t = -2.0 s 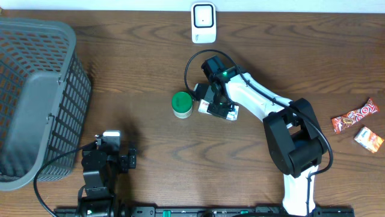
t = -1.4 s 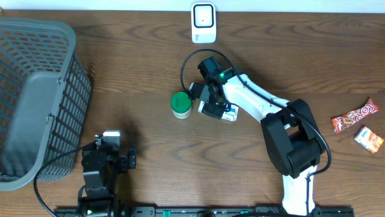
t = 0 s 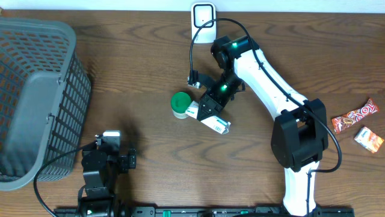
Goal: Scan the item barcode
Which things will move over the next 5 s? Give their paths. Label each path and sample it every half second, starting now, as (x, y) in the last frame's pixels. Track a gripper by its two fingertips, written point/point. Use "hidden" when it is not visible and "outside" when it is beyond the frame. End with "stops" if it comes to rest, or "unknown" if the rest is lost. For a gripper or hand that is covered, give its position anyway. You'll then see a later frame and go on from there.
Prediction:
white and blue medicine box: (208, 118) (206, 118) (205, 103) (209, 62) (206, 27) (206, 21) hidden (201, 11) hidden hidden hidden
robot's right gripper: (199, 118)/(203, 114) (197, 118)/(200, 114) (197, 99)/(201, 93) (203, 62)/(210, 53) (201, 32)/(207, 23) (199, 16)/(204, 7) outside (192, 12)/(195, 3) (222, 17)/(226, 9) (322, 63)/(334, 59) (344, 83)/(370, 98)

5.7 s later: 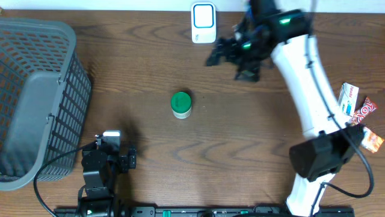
white jar with green lid: (182, 105) (182, 105) (182, 105) (181, 106) (184, 106) (190, 105) (196, 104) (196, 105) (197, 107) stops
robot's right gripper: (207, 64)/(234, 78) (179, 82)/(199, 107) (172, 87)/(186, 112) (175, 100)/(186, 115) (174, 107)/(193, 108) (195, 118)/(215, 99) (184, 100)/(217, 100) (193, 88)/(209, 113) (192, 94)/(200, 118) (189, 100)/(202, 114) (193, 119)/(216, 109)

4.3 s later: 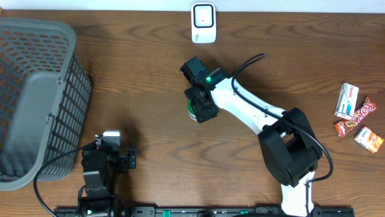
white jar with green lid: (198, 108) (198, 109) (199, 109) (199, 109) (199, 110) (200, 110) (198, 111) (208, 121) (217, 130) (212, 104) (208, 77)
robot's right gripper: (193, 100)/(200, 117) (188, 110)/(213, 109) (201, 125)/(222, 109) (186, 104)/(214, 114) (193, 95)/(207, 119) (197, 101)/(206, 119) (194, 104)/(206, 116) (198, 118)/(215, 122) (205, 127)/(220, 134) (203, 128)/(218, 134) (199, 88)/(214, 85)

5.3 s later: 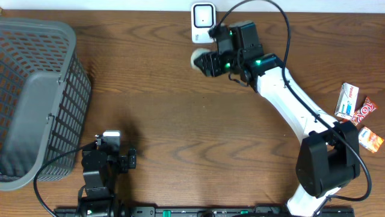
white jar with green lid: (206, 61) (208, 39) (206, 13) (208, 10) hidden (363, 70) (379, 106) (383, 117) (383, 120) stops
robot's right gripper: (196, 59)/(211, 54) (199, 40)/(214, 35) (195, 4)/outside (198, 6)/(214, 0) (217, 27)/(233, 22) (342, 49)/(366, 55) outside outside outside outside outside

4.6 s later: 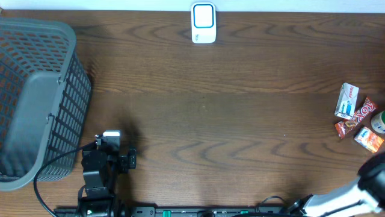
robot's left gripper: (97, 142)/(128, 142) (98, 142)/(128, 142) (98, 136)/(130, 138) (100, 133)/(133, 136) stops
robot's right gripper: outside outside outside outside (374, 164)/outside outside outside outside (307, 157)/(371, 149) (276, 123)/(317, 112) (271, 124)/(306, 117)

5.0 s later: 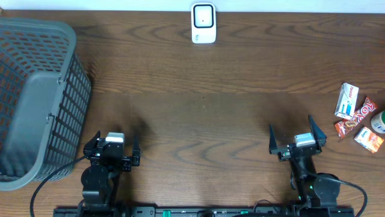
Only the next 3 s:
robot's left gripper: (101, 133)/(133, 136) (101, 133)/(133, 136) (101, 133)/(133, 136) (98, 129)/(131, 131) (97, 123)/(131, 124) stops

